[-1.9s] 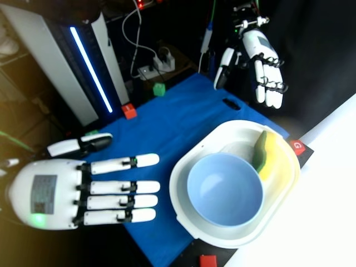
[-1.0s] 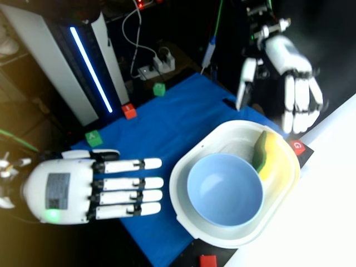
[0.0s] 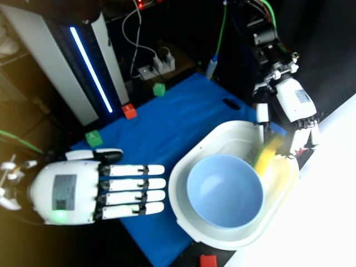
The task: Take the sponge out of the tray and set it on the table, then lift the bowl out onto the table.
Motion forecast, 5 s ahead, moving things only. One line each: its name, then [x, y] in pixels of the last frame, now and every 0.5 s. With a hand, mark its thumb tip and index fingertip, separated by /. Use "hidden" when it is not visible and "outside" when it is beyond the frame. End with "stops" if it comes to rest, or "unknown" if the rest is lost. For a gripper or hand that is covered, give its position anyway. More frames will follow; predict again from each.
yellow and green sponge: [268, 155] [273, 139] [268, 117] [227, 81] [188, 75] [180, 84] [178, 104] [171, 105] stops
left robot hand: [122, 154]/[165, 169] [124, 151]/[165, 165] [124, 150]/[165, 163] [126, 150]/[166, 162] [126, 154]/[166, 163] [126, 154]/[165, 163] [126, 151]/[166, 163] [125, 151]/[166, 161] [139, 144]/[186, 153] [166, 142]/[214, 151] [190, 152]/[231, 155]
right robot hand: [264, 144]/[288, 155] [269, 125]/[290, 134] [264, 101]/[282, 109] [227, 66]/[236, 75] [191, 63]/[194, 71] [183, 69]/[185, 79] [182, 73]/[187, 89] [178, 71]/[195, 91] [193, 71]/[228, 80] [199, 73]/[243, 78] [199, 75]/[244, 81]

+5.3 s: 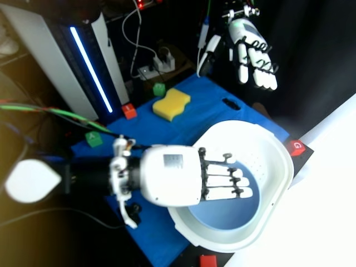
light blue bowl: [222, 193] [228, 197] [234, 200] [240, 204] [235, 200] [230, 195] [225, 188] [220, 181] [217, 178] stops
left robot hand: [199, 162]/[235, 159] [201, 168]/[231, 164] [202, 174]/[226, 170] [204, 181]/[221, 175] [201, 177]/[221, 171] [199, 171]/[223, 165] [198, 162]/[230, 156] [197, 152]/[237, 147] [195, 150]/[237, 145] [191, 154]/[231, 149] [188, 160]/[223, 156]
right robot hand: [199, 76]/[243, 83] [198, 77]/[241, 86] [197, 77]/[238, 88] [196, 78]/[236, 91] stops

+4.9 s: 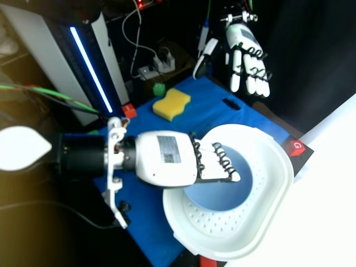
light blue bowl: [217, 178] [220, 178] [225, 179] [224, 181] [222, 183] [218, 188] [212, 197] [210, 205] [208, 212] [200, 201] [159, 153]
left robot hand: [188, 157]/[222, 153] [188, 170]/[224, 169] [192, 172]/[229, 171] [191, 173]/[227, 172] [188, 174]/[223, 172] [185, 176]/[217, 173] [181, 180]/[207, 172] [181, 184]/[210, 175] [181, 188]/[217, 178] [171, 175]/[213, 165] [129, 131]/[168, 122]

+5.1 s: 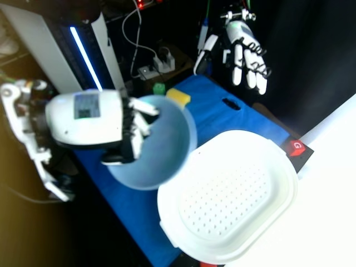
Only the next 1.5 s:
light blue bowl: [150, 142] [141, 130] [140, 132] [142, 134]
left robot hand: [120, 121]/[158, 113] [117, 116]/[141, 110] [120, 103]/[155, 115] [115, 98]/[160, 107]

